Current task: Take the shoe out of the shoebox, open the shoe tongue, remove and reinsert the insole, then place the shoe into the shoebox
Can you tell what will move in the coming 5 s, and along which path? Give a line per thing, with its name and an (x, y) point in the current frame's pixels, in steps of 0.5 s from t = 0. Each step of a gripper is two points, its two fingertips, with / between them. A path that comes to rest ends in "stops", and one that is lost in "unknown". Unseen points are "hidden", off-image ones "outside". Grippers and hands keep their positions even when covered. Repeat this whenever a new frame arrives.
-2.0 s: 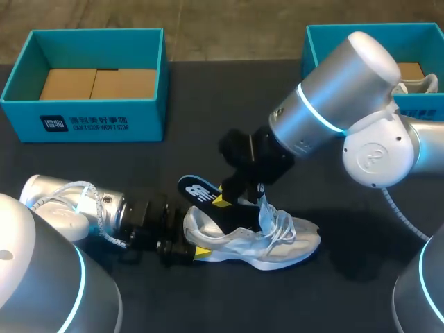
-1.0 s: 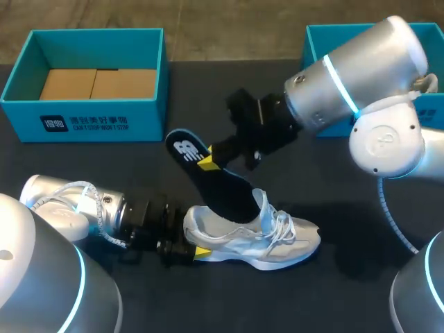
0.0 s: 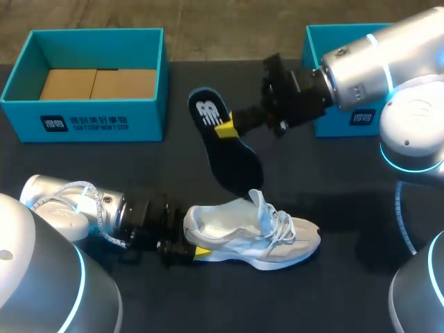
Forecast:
black and blue insole: (227, 144) (240, 129) (268, 121) (277, 124) (294, 115) (306, 122) (318, 128) (327, 126) (331, 118) (333, 117) (327, 134)
robot's right gripper: (217, 132)/(217, 131) (233, 109)/(233, 109) (266, 102)/(266, 101) (272, 103)/(272, 102) (300, 96)/(300, 96) (320, 110)/(319, 110) (325, 112)/(325, 112) (329, 106)/(329, 106) (335, 92)/(335, 92) (333, 95)/(333, 94) (326, 115)/(326, 114)

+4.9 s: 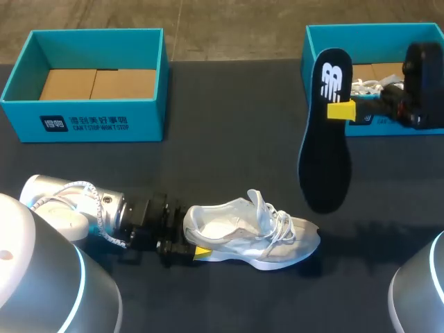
robot's left gripper: (214, 222)/(211, 251) (214, 222)/(211, 250) (209, 219)/(204, 250) (196, 220)/(189, 252) (176, 213)/(169, 243) (164, 206)/(155, 237) (166, 200)/(158, 232) (179, 205)/(174, 239) (187, 201)/(182, 235) (198, 187)/(193, 221) (213, 185)/(207, 218)

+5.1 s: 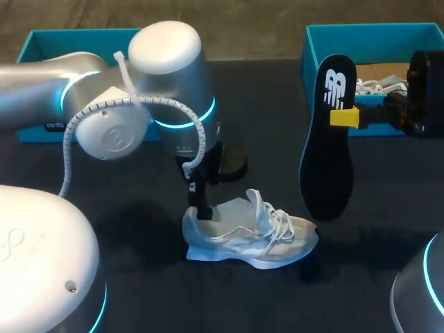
white and beige sneaker: (249, 234) (249, 234) (249, 234) (249, 233) (245, 226) (234, 222) (215, 223) (199, 223) (195, 238) (191, 249) (194, 254)
robot's left gripper: (215, 185)/(210, 218) (228, 188)/(226, 217) (237, 198)/(235, 219) (238, 205)/(237, 214) (238, 208)/(238, 209) (226, 199)/(225, 200) (207, 198)/(206, 199) (198, 195)/(196, 196) (204, 206)/(202, 206) (202, 221)/(200, 221) (208, 226)/(206, 226)

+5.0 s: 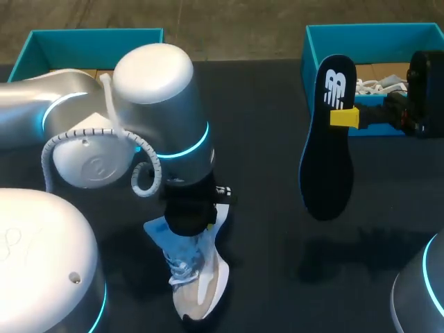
white and beige sneaker: (194, 254) (200, 257) (209, 258) (212, 257) stops
robot's left gripper: (208, 226)/(206, 226) (213, 231)/(211, 231) (221, 233)/(219, 233) (241, 235)/(214, 234) (255, 210)/(216, 216) (243, 185)/(207, 197) (225, 176)/(194, 191) (219, 150)/(199, 174) (221, 135)/(208, 162) (216, 119)/(212, 148) (215, 112)/(215, 142)

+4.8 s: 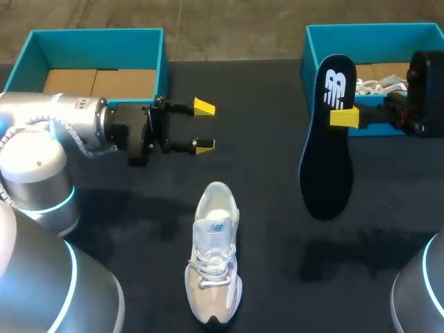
black and blue insole: (329, 140) (329, 136) (303, 110) (285, 91) (278, 89) (277, 93) (277, 99) (273, 103) stops
robot's left gripper: (214, 112)/(214, 143) (215, 111)/(215, 141) (214, 111)/(214, 141) (215, 111)/(215, 141) (214, 111)/(214, 141) (215, 111)/(215, 141) (220, 100)/(221, 131) (232, 90)/(234, 120) (252, 85)/(252, 114) (266, 93)/(265, 106) (271, 99)/(271, 101)
robot's right gripper: (330, 119)/(330, 118) (329, 112)/(329, 111) (300, 73)/(300, 73) (278, 58)/(278, 59) (276, 59)/(276, 60) (276, 66)/(276, 67) (275, 69)/(275, 70) (270, 74)/(271, 75) stops

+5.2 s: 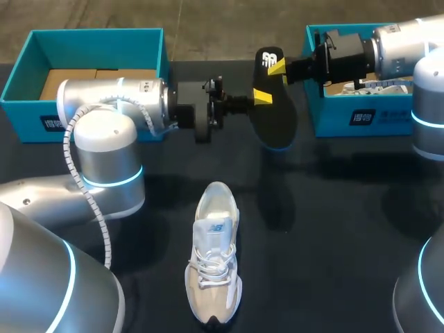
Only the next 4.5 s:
black and blue insole: (273, 101) (271, 102) (255, 107) (233, 108) (211, 108) (208, 104) (205, 99) (202, 97) (200, 105) (206, 111)
robot's left gripper: (271, 100)/(271, 102) (268, 100)/(268, 102) (252, 105)/(252, 107) (233, 110)/(233, 113) (212, 105)/(212, 108) (212, 105)/(212, 108) (200, 94)/(200, 97) (203, 97)/(203, 99) (199, 99)/(199, 99) (202, 96)/(201, 94)
robot's right gripper: (268, 74)/(269, 74) (272, 62)/(276, 85) (276, 67)/(282, 101) (277, 74)/(283, 108) stops

